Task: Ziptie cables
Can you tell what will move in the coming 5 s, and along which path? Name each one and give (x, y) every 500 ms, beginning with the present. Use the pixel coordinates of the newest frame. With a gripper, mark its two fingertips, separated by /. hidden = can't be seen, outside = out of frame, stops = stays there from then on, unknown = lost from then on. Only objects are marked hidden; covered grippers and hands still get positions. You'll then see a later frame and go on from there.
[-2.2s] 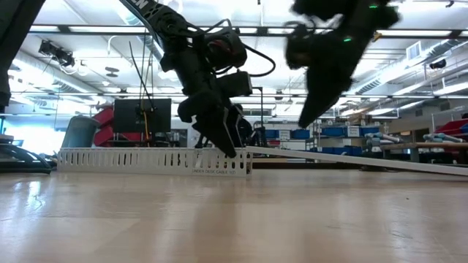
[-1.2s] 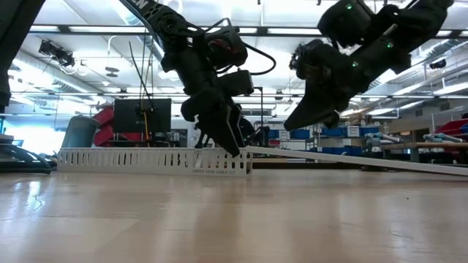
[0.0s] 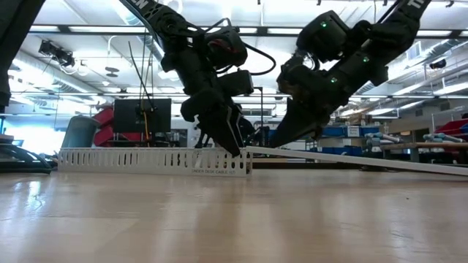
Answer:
long white duct cover: (377, 163) (377, 163) (379, 163) (381, 163) (382, 164) (388, 170) (388, 177) stops
robot's left gripper: (244, 152)/(239, 153) (245, 151)/(241, 152) (248, 150)/(243, 150) (251, 148)/(247, 148) (250, 148)/(246, 149) (250, 148)/(245, 149) (250, 149)/(245, 149) (250, 149)/(246, 148) (251, 147)/(248, 147) (253, 146)/(250, 146) (252, 147)/(251, 145)
robot's right gripper: (270, 144)/(270, 144) (266, 142)/(266, 142) (264, 139)/(264, 139) (264, 140)/(264, 140) (266, 137)/(266, 137) (282, 158)/(282, 158) (275, 143)/(275, 143) (305, 157)/(306, 159) (304, 157)/(303, 160) (306, 178)/(305, 176) (305, 178)/(305, 178)

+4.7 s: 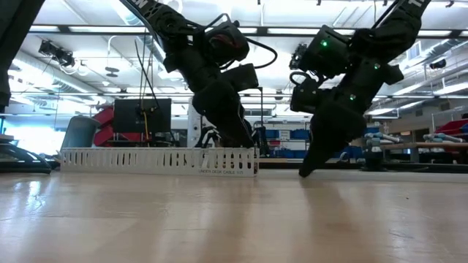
long white duct cover: (388, 177) (385, 178) (385, 178) (385, 178) (385, 178) (385, 178) (385, 178) (385, 178) (421, 181) (331, 182) (212, 181)
robot's left gripper: (253, 147)/(251, 145) (252, 147)/(251, 145) (256, 143)/(256, 141) (260, 121)/(263, 118) (291, 109)/(294, 103) (298, 107)/(303, 101) (336, 116)/(343, 110) (355, 168)/(367, 164) (375, 179)/(397, 175) (272, 188)/(283, 192) (152, 172)/(144, 181)
robot's right gripper: (309, 180)/(308, 179) (301, 175)/(301, 175) (289, 141)/(289, 141) (300, 136)/(300, 136) (327, 154)/(327, 154) (370, 138)/(370, 139) (385, 124)/(384, 125) (386, 125)/(386, 126) (388, 123)/(387, 124) (395, 123)/(394, 124) (387, 109)/(386, 110)

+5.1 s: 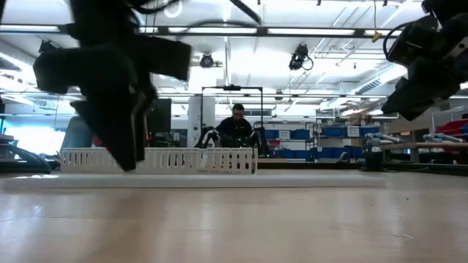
white slotted cable duct: (157, 161) (157, 161) (157, 161) (157, 161) (158, 162) (163, 161) (170, 160) (178, 159) stops
long white duct cover: (194, 181) (194, 181) (194, 181) (204, 183) (192, 183) (181, 182) (171, 182) (161, 181) (156, 181) stops
black zip tie: hidden hidden hidden hidden hidden hidden hidden (189, 116) (200, 133) (219, 162) (222, 167)
robot's left gripper: (139, 163)/(131, 168) (203, 129)/(205, 123) (230, 150)/(231, 143) (221, 184)/(221, 181) (198, 198)/(197, 198) (192, 195)/(191, 195) (180, 141)/(179, 140) (171, 128)/(163, 115) (150, 125)/(138, 112) (140, 105)/(134, 97) (141, 105)/(134, 91)
robot's right gripper: (385, 106)/(384, 107) (344, 94)/(344, 94) (281, 106)/(281, 106) (247, 127)/(247, 127) (236, 152)/(236, 152) (261, 167)/(261, 167) (273, 96)/(273, 96) (293, 104)/(293, 104) (279, 103)/(279, 103) (265, 91)/(265, 93) (251, 136)/(250, 131)

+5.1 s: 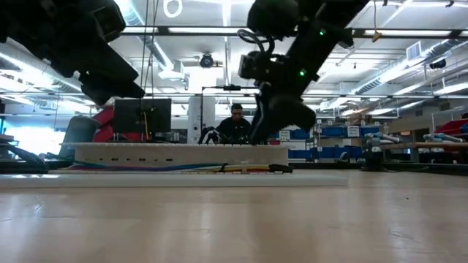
white slotted cable duct: (181, 159) (181, 159) (197, 154) (247, 149) (247, 151) (197, 156) (170, 158) (165, 159) (176, 161) (210, 163) (234, 164)
long white duct cover: (156, 181) (156, 181) (156, 181) (156, 181) (156, 182) (155, 182) (154, 182) (154, 182) (155, 182) (165, 190) (175, 198)
multicoloured cable bundle: (173, 168) (173, 168) (192, 161) (244, 154) (246, 156) (197, 163) (173, 165) (168, 166) (171, 170) (206, 172) (232, 174)
black zip tie: (222, 167) (225, 167) (239, 118) hidden hidden hidden hidden hidden (236, 142) (248, 139) (259, 136)
robot's left gripper: (142, 95)/(135, 80) (139, 86)/(131, 71) (139, 86)/(131, 71) (146, 81)/(141, 68) (151, 73)/(146, 61) (152, 70)/(146, 57) (116, 106)/(104, 89) (90, 135)/(82, 123) (89, 152)/(88, 152) (153, 148)/(153, 148) (200, 139)/(200, 139)
robot's right gripper: (250, 140)/(249, 135) (258, 154)/(256, 148) (261, 148)/(261, 148) (312, 135)/(312, 135) (289, 117)/(290, 117) (282, 122)/(287, 125) (280, 122)/(283, 122) (276, 136)/(276, 136) (284, 160)/(284, 160) (294, 160)/(294, 160) (277, 136)/(277, 136)

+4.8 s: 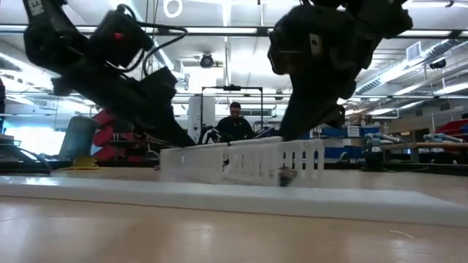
white slotted cable duct: (233, 164) (235, 164) (236, 164) (243, 164) (256, 163) (259, 164) (259, 164) (259, 164) (259, 164) (259, 164) (267, 164)
long white duct cover: (172, 197) (179, 199) (180, 201) (182, 210) (183, 219) stops
multicoloured cable bundle: (231, 173) (233, 174) (233, 174) (237, 174) (250, 171) (253, 171) (253, 171) (253, 171) (253, 171) (253, 171) (261, 171)
black zip tie: (257, 136) (261, 135) (258, 137) (247, 144) hidden (344, 72) stops
robot's left gripper: (193, 149)/(193, 149) (197, 99)/(197, 99) (159, 155)/(159, 155) (221, 158)/(221, 158) (260, 135)/(260, 135) (219, 85)/(219, 85) (178, 94)/(178, 94) (187, 84)/(184, 80) (191, 102)/(183, 93) (179, 121)/(173, 119) (182, 118)/(178, 114)
robot's right gripper: (281, 141)/(281, 141) (278, 139)/(278, 139) (281, 144)/(281, 144) (254, 136)/(254, 136) (247, 129)/(247, 130) (246, 110)/(246, 110) (233, 99)/(233, 100) (235, 97)/(234, 100) (233, 109)/(229, 113) (230, 130)/(227, 132) (243, 151)/(239, 152)

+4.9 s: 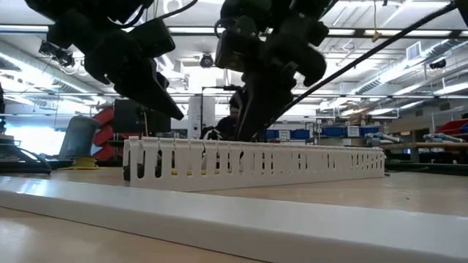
white slotted cable duct: (260, 164) (296, 164) (328, 163) (350, 142) (352, 149) (355, 156) (358, 163) stops
multicoloured cable bundle: (254, 171) (292, 171) (325, 169) (347, 148) (349, 156) (352, 163) (355, 170) stops
black zip tie: (344, 70) hidden hidden hidden hidden hidden (380, 88) (380, 90) (379, 93) stops
robot's left gripper: (182, 118)/(177, 115) (183, 116)/(179, 112) (183, 127)/(177, 124) (197, 112)/(195, 107) (210, 97)/(212, 90) (208, 100)/(210, 93) (209, 91)/(207, 78) (225, 105)/(222, 95) (229, 85)/(225, 58) (260, 30)/outside (247, 132)/(221, 86)
robot's right gripper: (242, 141)/(238, 143) (274, 174)/(274, 174) (303, 175)/(303, 175) (323, 150)/(323, 150) (334, 147)/(334, 147) (335, 152)/(328, 152) (317, 100)/(312, 103) (369, 102)/(362, 108) (451, 124)/(436, 133) outside outside

